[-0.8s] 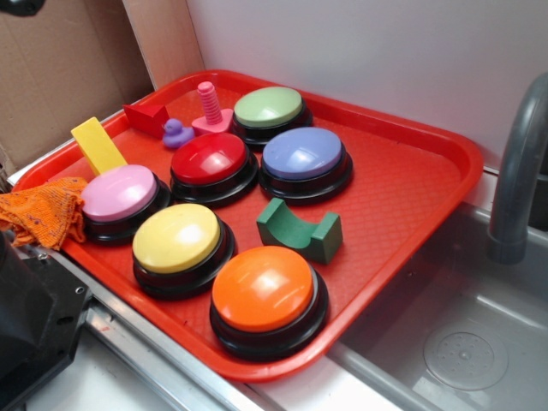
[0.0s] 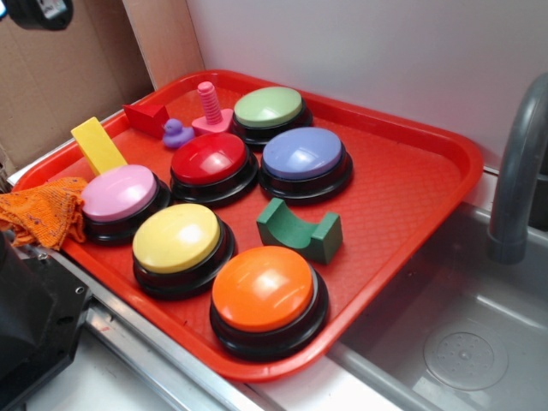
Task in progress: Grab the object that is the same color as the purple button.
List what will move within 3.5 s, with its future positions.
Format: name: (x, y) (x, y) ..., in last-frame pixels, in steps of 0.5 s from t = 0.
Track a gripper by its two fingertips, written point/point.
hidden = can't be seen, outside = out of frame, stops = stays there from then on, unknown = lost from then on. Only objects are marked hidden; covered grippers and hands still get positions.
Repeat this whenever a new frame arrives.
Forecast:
robot's right gripper: (1, 22)/(54, 28) (27, 32)/(89, 34) (74, 54)/(131, 53) (104, 92)/(158, 91) (136, 119)/(187, 118) (157, 127)/(202, 120) (167, 136)/(194, 133) (161, 139)/(187, 136)

